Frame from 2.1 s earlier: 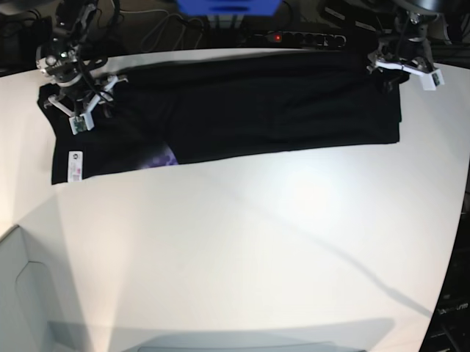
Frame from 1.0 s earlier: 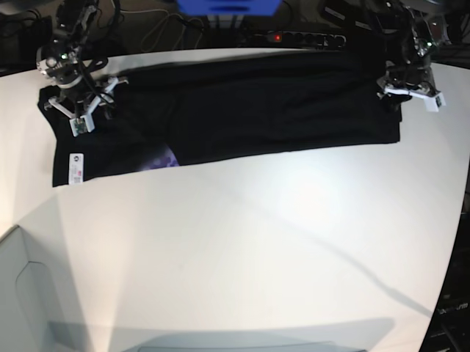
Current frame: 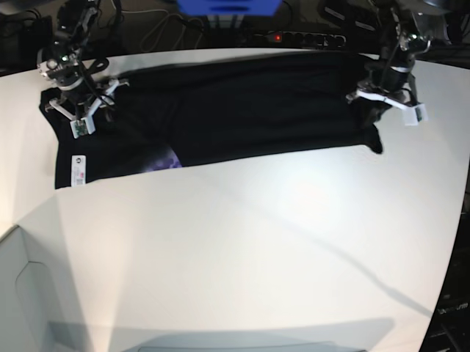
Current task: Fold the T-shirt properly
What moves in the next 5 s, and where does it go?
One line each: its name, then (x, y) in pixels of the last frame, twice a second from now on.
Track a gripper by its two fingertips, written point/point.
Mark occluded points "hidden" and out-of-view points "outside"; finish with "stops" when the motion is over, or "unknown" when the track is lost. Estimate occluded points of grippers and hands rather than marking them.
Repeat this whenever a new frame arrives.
black T-shirt with orange and purple print: (214, 116) (182, 117) (176, 119) (169, 120) (168, 121) (168, 121) (168, 121) (169, 121) (170, 122) (171, 123) (175, 122)
robot's left gripper: (372, 120)/(370, 121) (262, 131)/(260, 131) (215, 137)/(213, 136) (183, 134)/(181, 133) (180, 145)/(172, 141) (221, 148)/(200, 138) (301, 139)/(281, 139) (293, 143)/(275, 145) (284, 156)/(266, 158) (288, 157)/(269, 159) (318, 145)/(300, 150)
robot's right gripper: (113, 118)/(94, 123) (113, 118)/(94, 123) (114, 119)/(95, 125) (115, 119)/(96, 125) (114, 119)/(96, 125) (115, 120)/(95, 126) (102, 146)/(82, 151) (77, 143)/(58, 144) (81, 141)/(63, 141) (75, 143)/(72, 143) (83, 152)/(80, 152)

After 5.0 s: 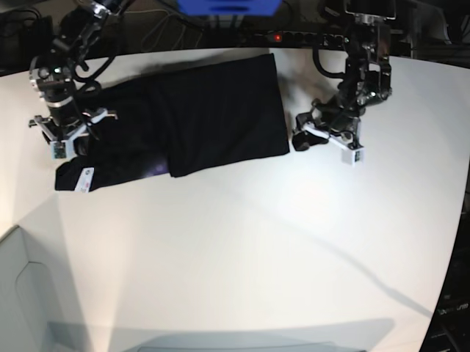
black T-shirt with orange and purple print: (175, 122) (192, 121) (210, 119) (224, 117) (224, 115) (224, 115) (226, 112) (229, 106) stops
robot's left gripper: (318, 145)/(300, 150) (301, 147)/(284, 151) (302, 147)/(285, 151) (376, 131)/(361, 140) (389, 130)/(374, 140) stops
robot's right gripper: (83, 152)/(80, 152) (184, 135)/(180, 137) (258, 115)/(256, 118) (259, 110)/(257, 113) (261, 111)/(246, 129) (242, 103)/(226, 120) (234, 108)/(232, 110) (257, 76)/(256, 78) (246, 96)/(244, 98) (255, 86)/(240, 107) (264, 80)/(250, 101)

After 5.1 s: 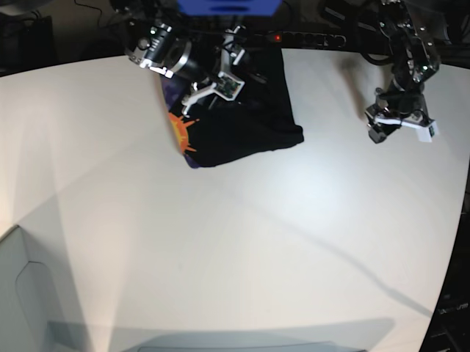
black T-shirt with orange and purple print: (228, 106) (228, 106) (228, 106) (228, 106) (228, 106) (218, 119) (192, 152) stops
robot's left gripper: (392, 130)/(377, 140) (392, 130)/(377, 140) (391, 128)/(377, 138) (367, 128)/(352, 137) (353, 125)/(338, 134) (316, 135)/(300, 141) (314, 138)/(297, 144) (339, 128)/(323, 136) stops
robot's right gripper: (262, 79)/(248, 100) (253, 76)/(240, 97) (258, 60)/(252, 84) (256, 83)/(250, 108) (237, 128)/(224, 149) (213, 145)/(198, 161) (186, 173)/(169, 190) (237, 134)/(225, 156) (231, 132)/(223, 146) (232, 139)/(231, 140) (257, 121)/(256, 123)

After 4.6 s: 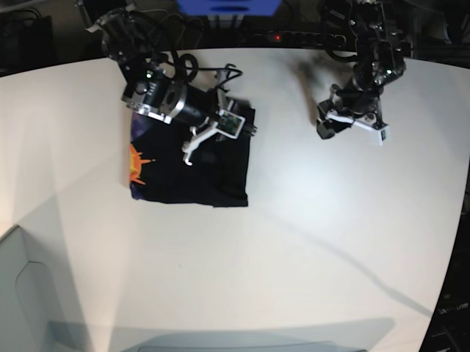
robot's left gripper: (341, 128)/(325, 136) (341, 128)/(325, 136) (341, 128)/(325, 136) (340, 128)/(324, 136) (340, 128)/(324, 136) (341, 125)/(325, 133) (340, 125)/(324, 133) (340, 126)/(324, 134) (340, 128)/(324, 136) (341, 125)/(325, 132) (327, 134)/(308, 141)
robot's right gripper: (245, 133)/(244, 134) (248, 125)/(245, 132) (247, 124)/(238, 148) (238, 129)/(235, 139) (241, 132)/(241, 133) (238, 136)/(237, 140) (240, 125)/(232, 148) (234, 130)/(230, 141) (230, 132)/(229, 135) (252, 137)/(251, 139) (232, 152)/(228, 159)

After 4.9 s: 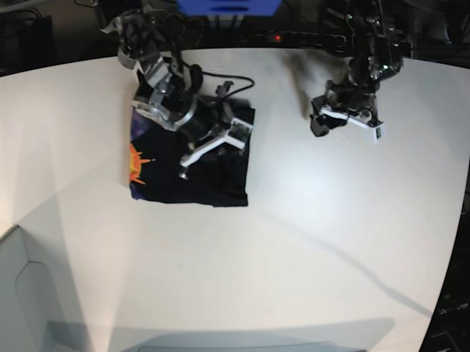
black T-shirt with orange and purple print: (192, 152) (192, 152) (192, 152) (192, 152) (193, 151) (200, 147) (208, 142) (208, 142) (208, 142) (210, 143) (212, 143)
robot's left gripper: (336, 126)/(319, 133) (264, 146)/(235, 142) (231, 148)/(201, 134) (233, 149)/(208, 136) (226, 144)/(217, 140) (239, 132)/(238, 131) (259, 124)/(246, 120) (280, 132)/(248, 127) (259, 150)/(228, 148) (307, 129)/(292, 130) (344, 116)/(334, 121)
robot's right gripper: (247, 145)/(246, 147) (187, 192)/(168, 209) (158, 198)/(138, 212) (155, 198)/(135, 212) (155, 197)/(135, 212) (156, 196)/(136, 211) (167, 186)/(147, 201) (170, 181)/(151, 196) stops

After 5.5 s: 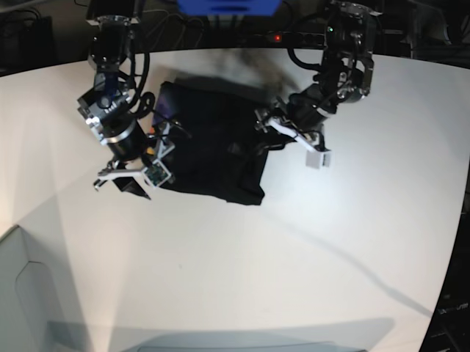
black T-shirt with orange and purple print: (212, 143) (212, 143) (209, 146) (206, 148) (193, 149) (158, 143) (154, 144) (155, 145) (156, 146) (167, 151) (167, 151)
robot's left gripper: (267, 150)/(245, 152) (323, 150)/(302, 157) (276, 167)/(253, 171) (264, 160)/(236, 165) (233, 176)/(224, 175) (164, 189)/(160, 180) (161, 201)/(155, 179) (189, 276)/(172, 244) (392, 170)/(363, 165) (419, 109)/(391, 110) (385, 20)/(385, 20)
robot's right gripper: (170, 180)/(151, 195) (169, 174)/(150, 189) (169, 174)/(150, 189) (163, 178)/(143, 193) (96, 192)/(74, 198) (56, 183)/(34, 183) (56, 177)/(34, 176) (61, 162)/(39, 163) (79, 128)/(61, 127) (101, 111)/(83, 112) (68, 52)/(67, 52)

